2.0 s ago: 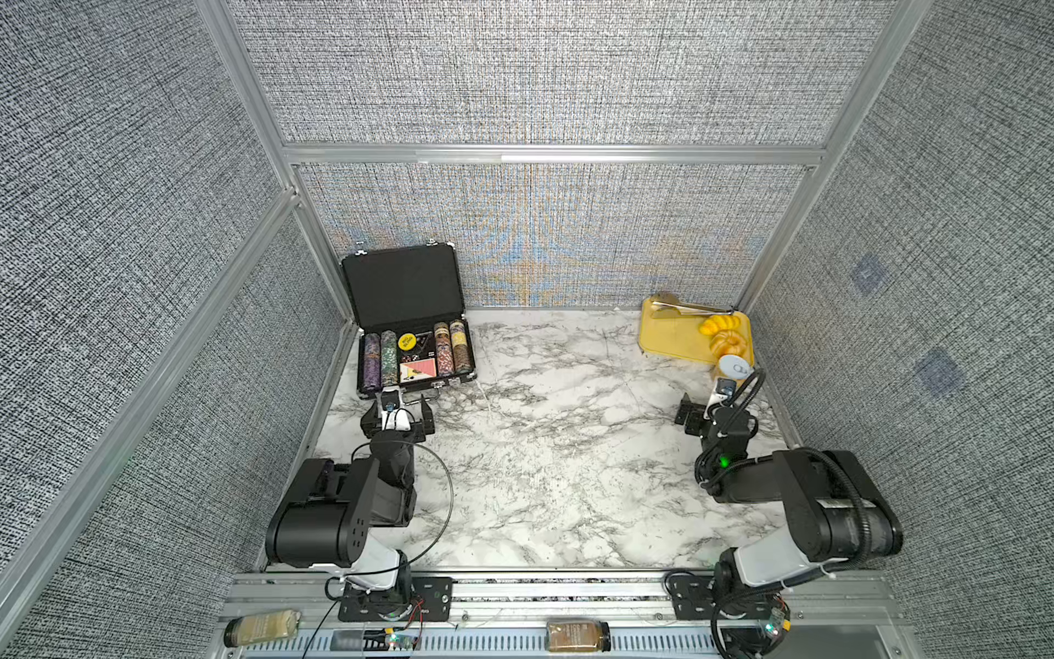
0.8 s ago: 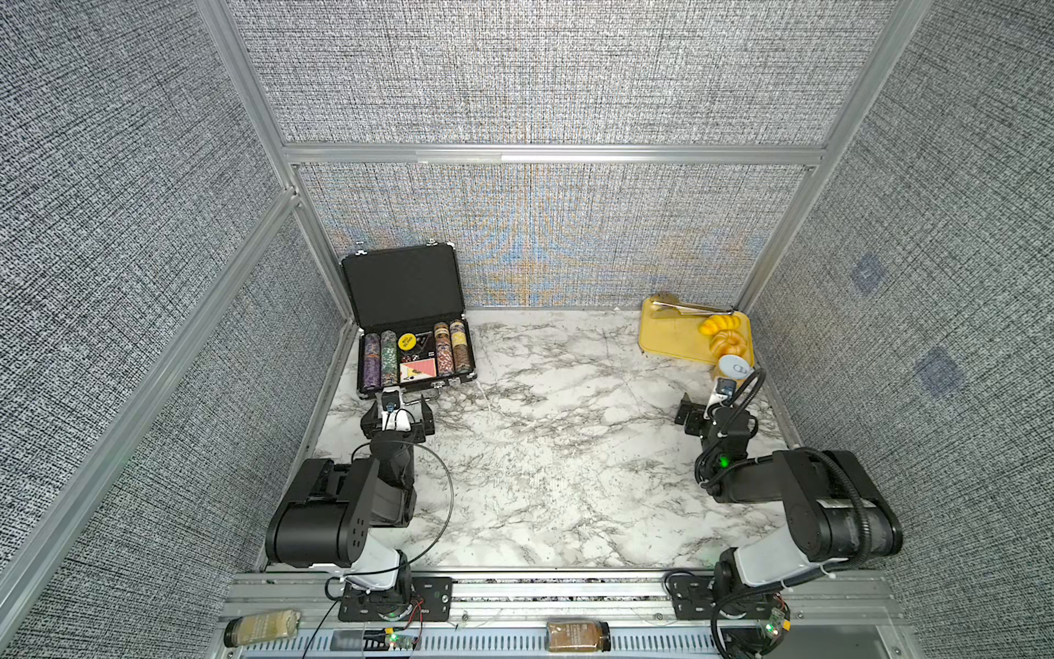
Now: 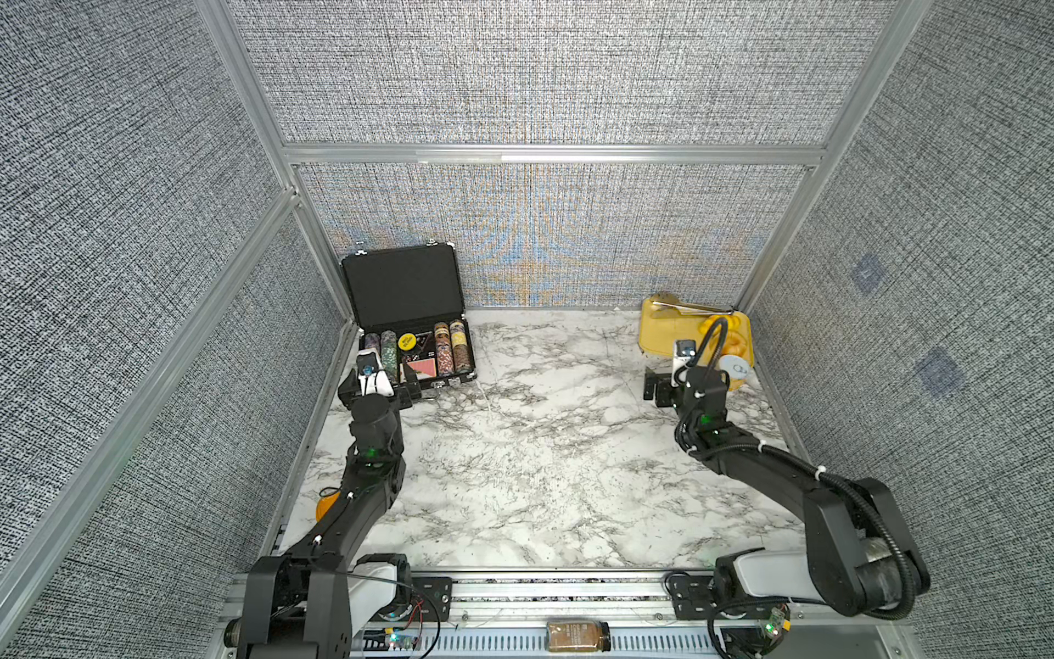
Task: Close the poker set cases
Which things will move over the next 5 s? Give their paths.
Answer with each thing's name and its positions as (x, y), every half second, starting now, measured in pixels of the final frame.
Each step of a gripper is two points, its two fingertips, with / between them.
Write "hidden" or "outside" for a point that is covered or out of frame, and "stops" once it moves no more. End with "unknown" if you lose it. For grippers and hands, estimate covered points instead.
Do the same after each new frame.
black poker set case: (410, 321) (410, 321) (410, 321) (410, 321) (410, 321) (410, 321) (410, 321) (410, 321) (418, 315) (429, 307) (432, 306)
left gripper: (351, 371)/(407, 364) (371, 364)/(394, 384) (363, 364)/(373, 384) (358, 368)/(366, 385) (359, 371)/(364, 386) (357, 368)/(362, 383) (356, 369)/(361, 384) (357, 370)/(362, 386) (367, 361)/(371, 376) (380, 351)/(383, 365) (382, 349)/(385, 364)
right gripper: (647, 371)/(695, 372) (558, 358)/(576, 341) (513, 360)/(521, 344) (488, 365)/(491, 350) (474, 369)/(476, 354) (472, 375)/(472, 360) (477, 376)/(477, 362) (482, 367)/(483, 352) (483, 360)/(484, 345) (493, 358)/(493, 343) (496, 358)/(496, 343)

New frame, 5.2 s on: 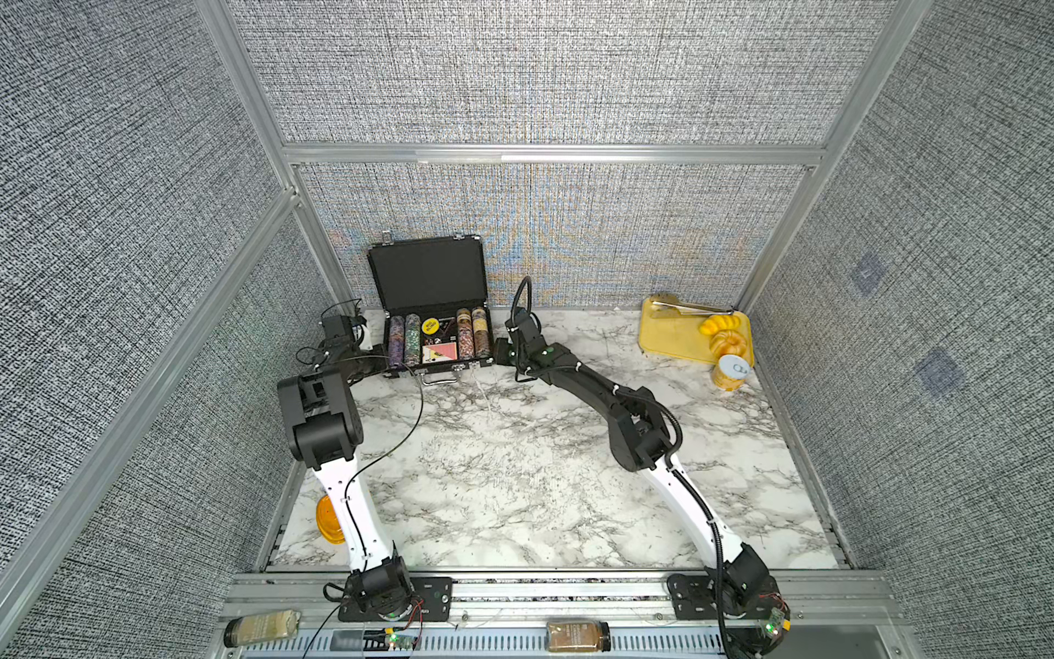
black poker set case: (432, 306) (435, 306) (446, 306) (465, 313) (487, 328) (510, 344) (525, 366) (537, 390) (541, 408) (547, 422) (552, 432)
left gripper: (382, 349)/(385, 364) (387, 348)/(390, 362) (395, 348)/(398, 363) (409, 357)/(411, 372) (429, 374)/(433, 388) (452, 394)/(456, 409) (469, 422)/(474, 437) (481, 453)/(486, 467) (478, 471)/(483, 486) (481, 479)/(484, 494) (485, 477)/(486, 492)
right gripper: (496, 358)/(496, 343) (496, 356)/(496, 341) (504, 357)/(504, 342) (521, 367)/(521, 352) (545, 385)/(545, 370) (569, 407)/(569, 392) (587, 434)/(587, 419) (601, 468)/(601, 453) (607, 493)/(607, 478) (617, 498)/(617, 484) (628, 492)/(629, 478)

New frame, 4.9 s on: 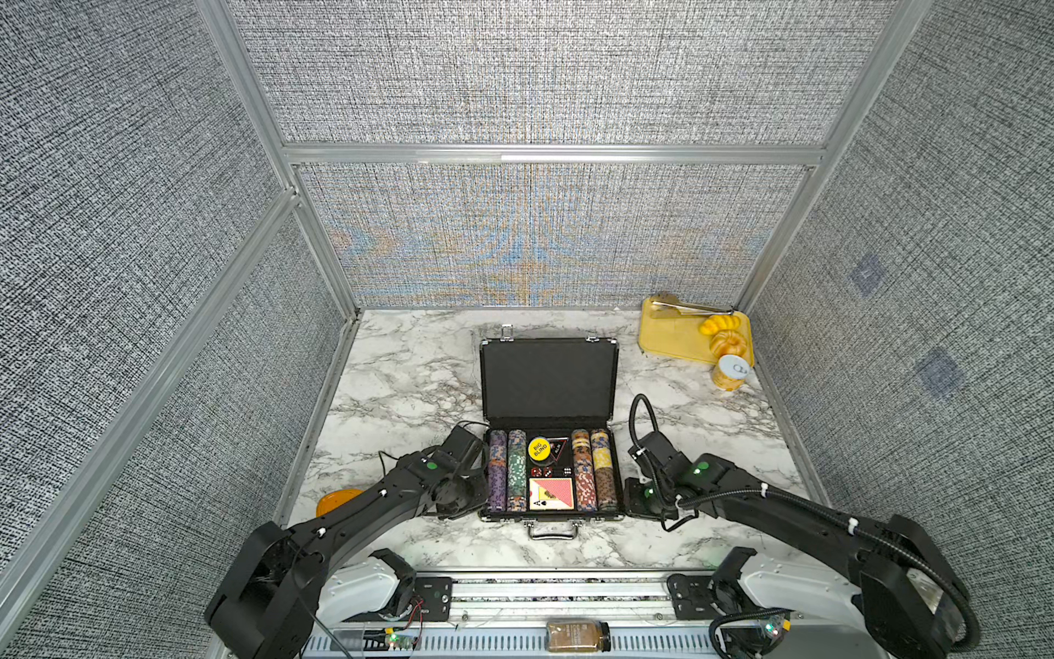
black poker set case: (552, 432) (552, 432) (552, 432) (552, 432) (552, 432) (552, 436) (553, 448) (552, 473) (552, 473) (550, 471) (542, 464)
left gripper: (484, 484)/(486, 499) (486, 450)/(489, 465) (466, 428)/(474, 446) (464, 418)/(471, 430) (466, 409)/(474, 418) (464, 408)/(472, 417) (459, 406)/(468, 414) (456, 405)/(464, 414) (471, 432)/(477, 445) (483, 463)/(486, 479) (484, 470)/(488, 485)
right gripper: (626, 499)/(626, 484) (639, 464)/(644, 451) (639, 374)/(644, 366) (626, 326)/(632, 320) (607, 333)/(614, 327) (603, 346)/(610, 339) (600, 362)/(607, 355) (608, 391)/(614, 382) (616, 435)/(621, 425) (618, 469)/(621, 457) (605, 450)/(606, 438)

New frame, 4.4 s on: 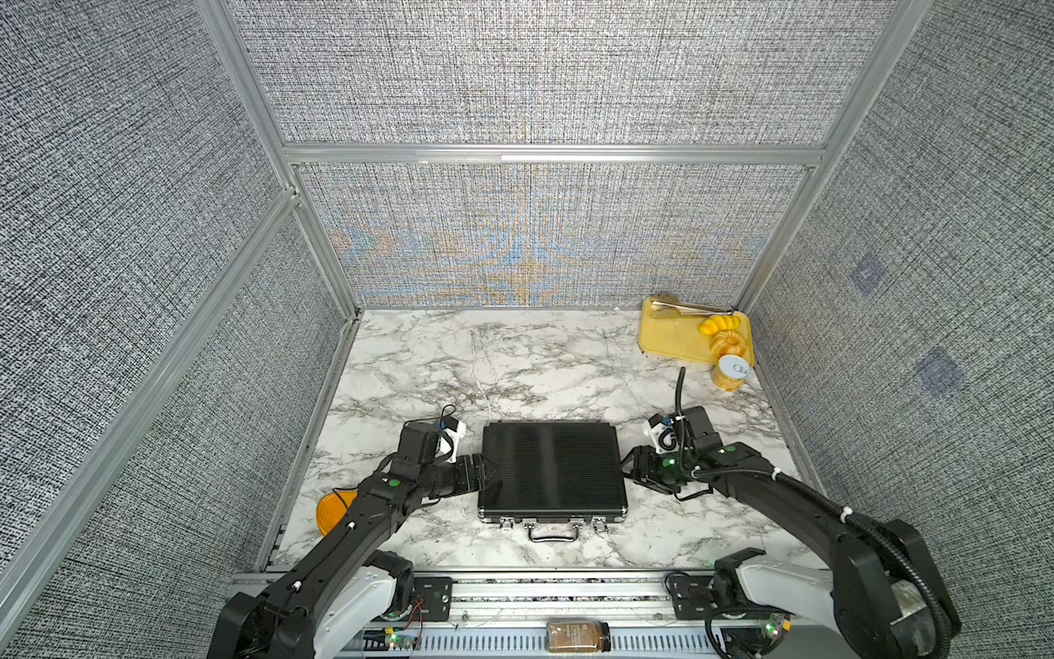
black poker set case: (552, 473) (544, 466) (536, 459) (532, 455) (532, 455) (532, 455) (539, 452) stops
right gripper: (621, 473)/(624, 461) (608, 454)/(609, 442) (594, 435)/(595, 423) (583, 420)/(583, 409) (599, 450)/(603, 439) (602, 471)/(607, 461) (597, 480)/(602, 470) (602, 480)/(607, 470) (603, 485)/(608, 475) stops

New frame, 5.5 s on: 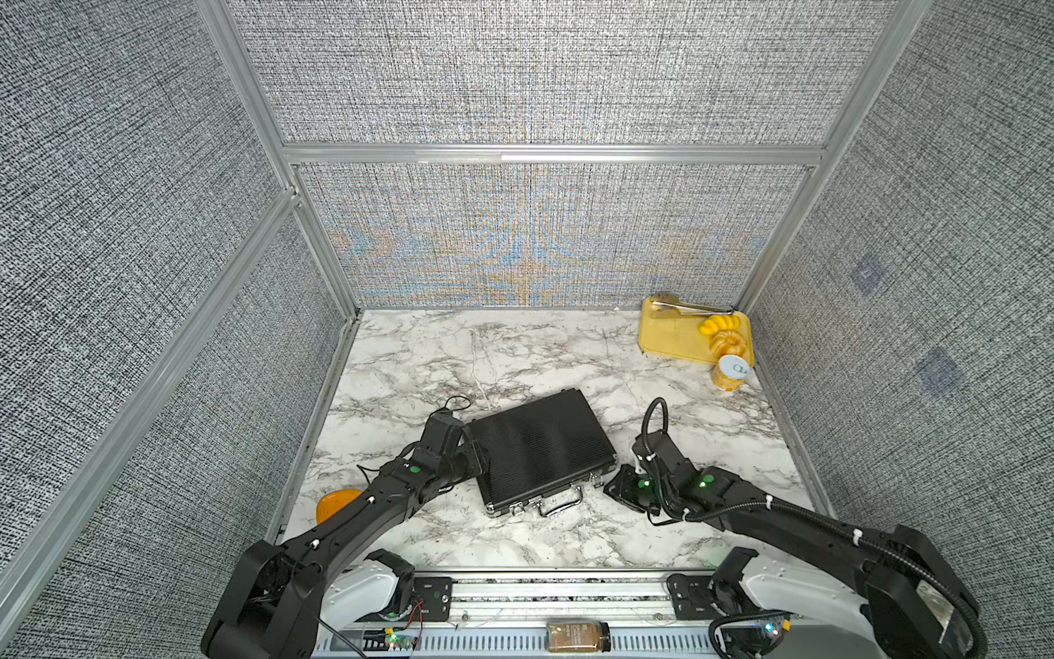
right gripper: (603, 489)/(608, 481) (601, 486)/(606, 478) (599, 485)/(604, 477) (598, 484)/(603, 475) (599, 481)/(604, 473) (598, 481)/(603, 473) (592, 485)/(597, 477) (550, 497)/(556, 487) (509, 495)/(512, 484) (510, 508)/(511, 495) (514, 517)/(512, 504)

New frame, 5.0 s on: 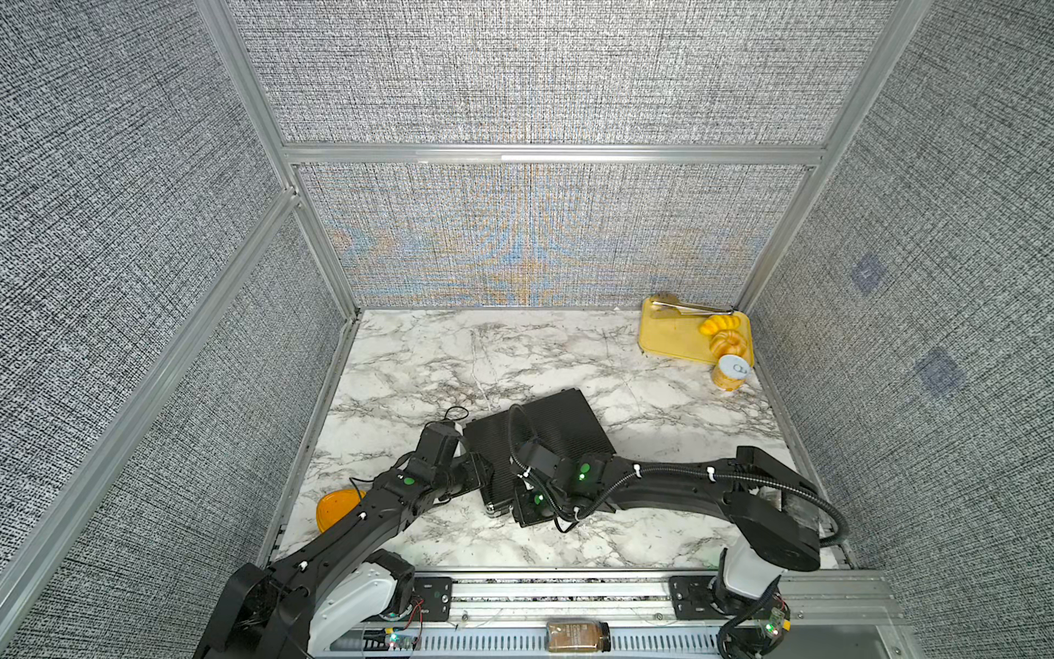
left gripper: (486, 465)/(491, 478) (486, 465)/(491, 478) (486, 465)/(491, 478) (486, 466)/(491, 479) (486, 468)/(491, 481) (486, 468)/(491, 481) (486, 468)/(491, 481) (486, 468)/(491, 481) (483, 470)/(487, 483) (474, 466)/(479, 481) (474, 440)/(479, 460)
right gripper: (514, 517)/(512, 504) (517, 522)/(512, 509) (525, 527)/(527, 514) (519, 527)/(524, 517) (514, 517)/(520, 509) (514, 516)/(520, 507) (519, 512)/(525, 504) (517, 509)/(524, 501) (532, 519)/(540, 511) (571, 478)/(578, 468) (603, 445)/(608, 433)

